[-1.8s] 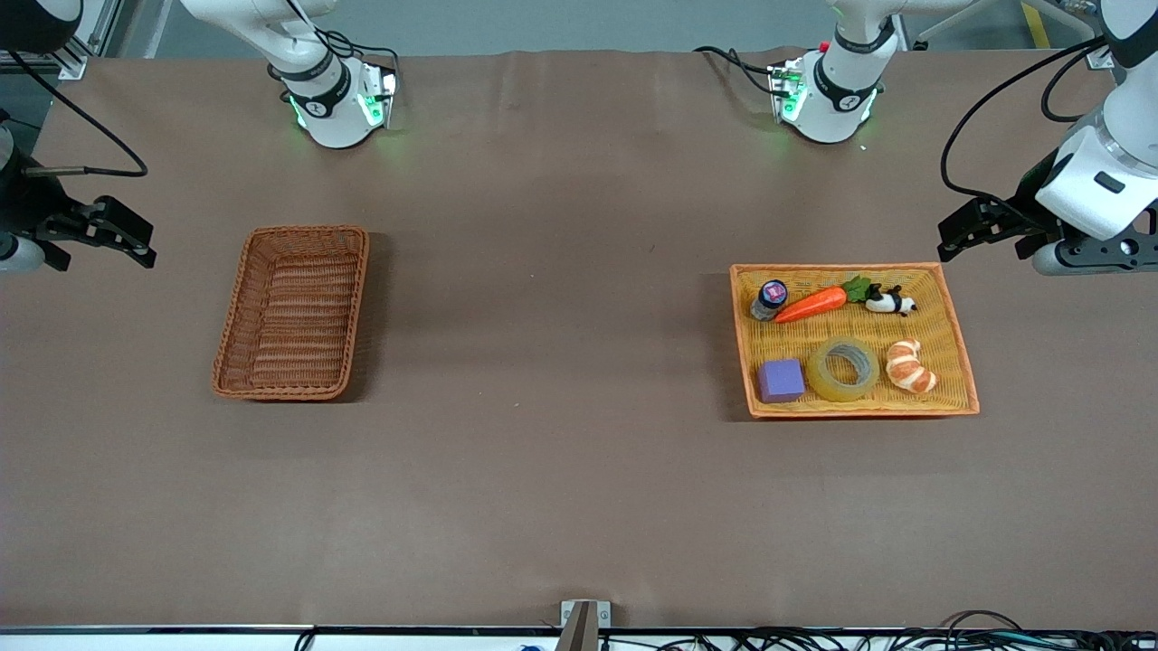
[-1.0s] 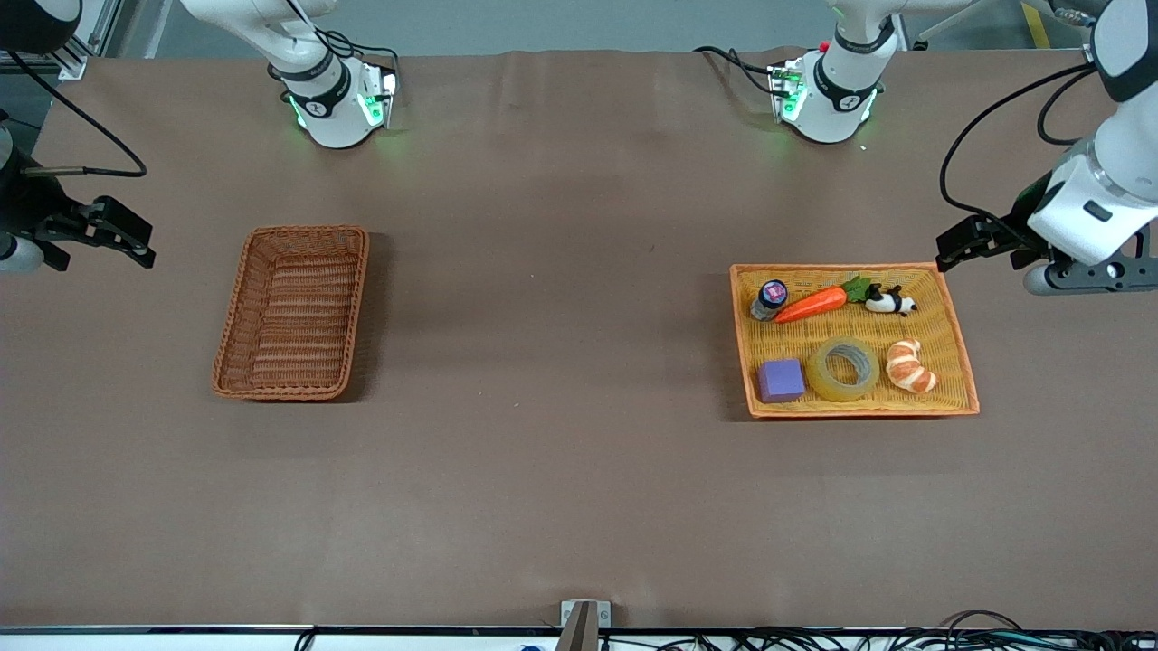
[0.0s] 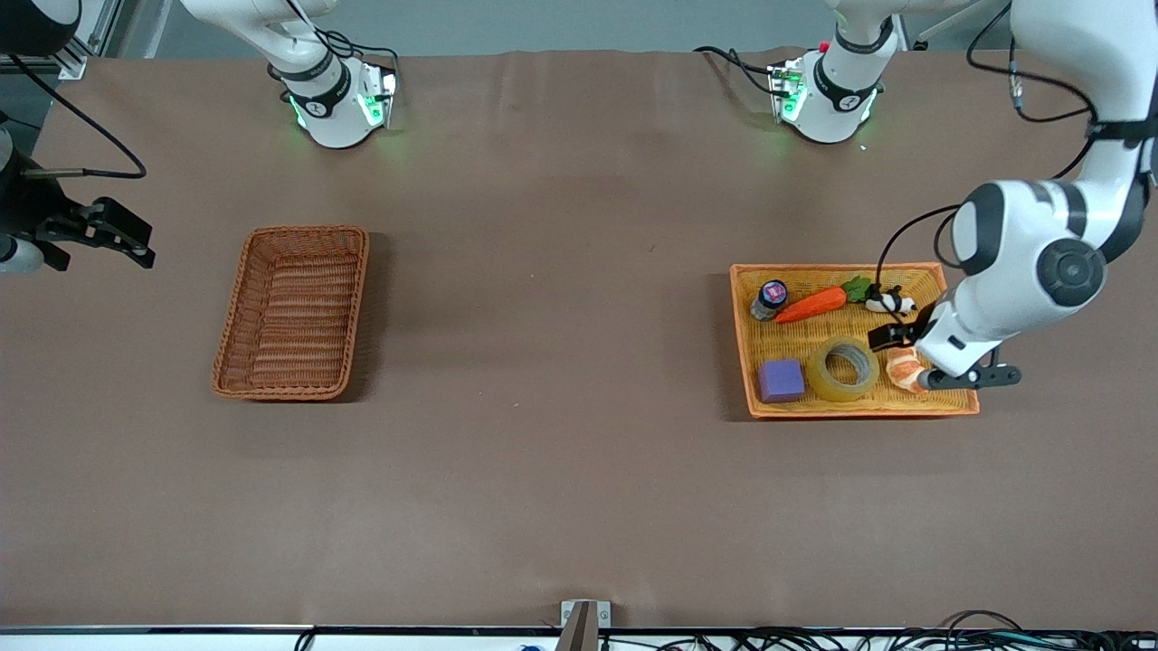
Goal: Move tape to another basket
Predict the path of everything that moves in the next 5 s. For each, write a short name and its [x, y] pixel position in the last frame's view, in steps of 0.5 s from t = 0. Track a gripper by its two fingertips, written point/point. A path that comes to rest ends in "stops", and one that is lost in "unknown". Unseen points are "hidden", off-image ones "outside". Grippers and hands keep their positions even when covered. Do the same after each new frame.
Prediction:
yellow tape roll: [841, 369] [841, 369] [841, 368] [839, 354] [836, 340] [729, 326] [605, 312] [534, 308] [518, 313] stops
robot's left gripper: [877, 346]/[929, 342] [854, 368]/[899, 365] [843, 364]/[878, 362] [853, 364]/[864, 364] [864, 348]/[877, 348] [742, 330]/[755, 331] [610, 321]/[621, 320] [532, 308]/[543, 309] [530, 312]/[557, 314] [596, 309]/[654, 309] [749, 290]/[816, 285]
robot's right gripper: [71, 264]/[149, 261] [71, 263]/[149, 261] [72, 263]/[149, 261] [68, 262]/[145, 260] [68, 259]/[144, 258] [69, 258]/[145, 257] [66, 264]/[142, 262] [70, 269]/[146, 265] [73, 269]/[148, 265] [150, 280]/[220, 270] [361, 304]/[418, 296]

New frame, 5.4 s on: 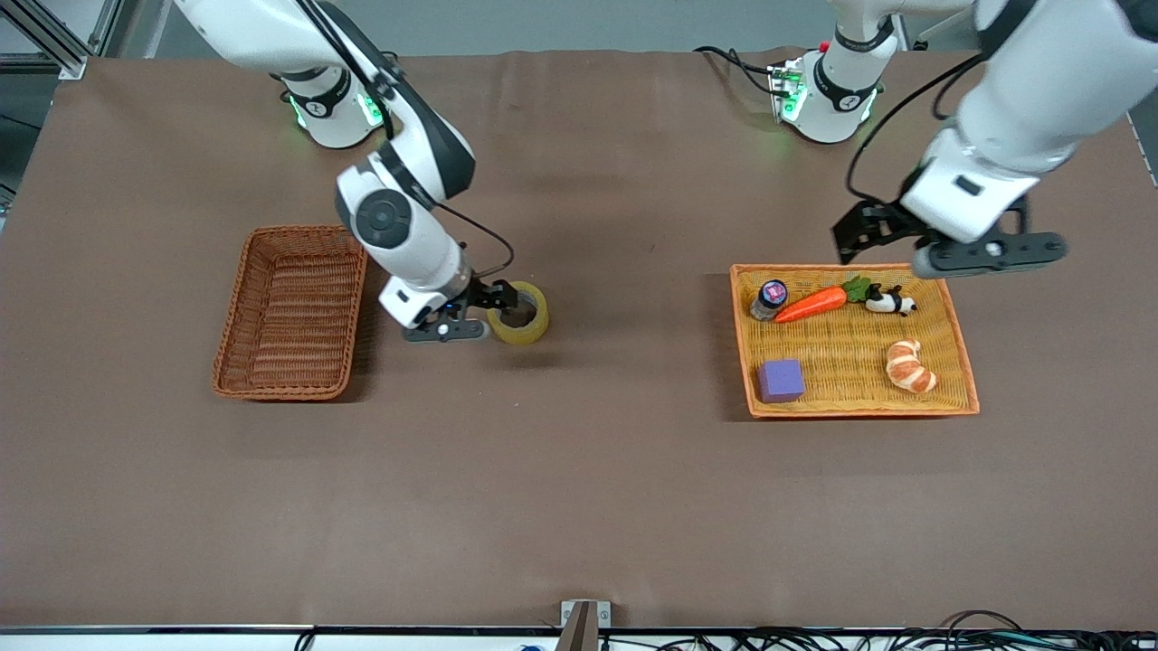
yellow tape roll: [518, 313] [518, 313] [517, 313] [514, 316] [459, 324] [337, 322] [289, 308] [302, 310] stops
robot's left gripper: [846, 258]/[917, 252] [908, 241]/[980, 233] [898, 253]/[966, 246] [904, 259]/[974, 252] [924, 260]/[995, 254] [943, 245]/[1016, 244] [941, 244]/[1014, 243] [933, 246]/[1005, 245] [934, 250]/[1006, 247] [942, 266]/[1014, 262] [944, 266]/[1016, 262]
robot's right gripper: [457, 313]/[505, 310] [479, 300]/[524, 295] [477, 303]/[521, 301] [496, 307]/[509, 307] [446, 327]/[457, 329] [292, 321]/[304, 321] [258, 312]/[269, 312] [270, 314]/[285, 313] [221, 332]/[274, 330] [109, 277]/[179, 277] [56, 246]/[133, 246]

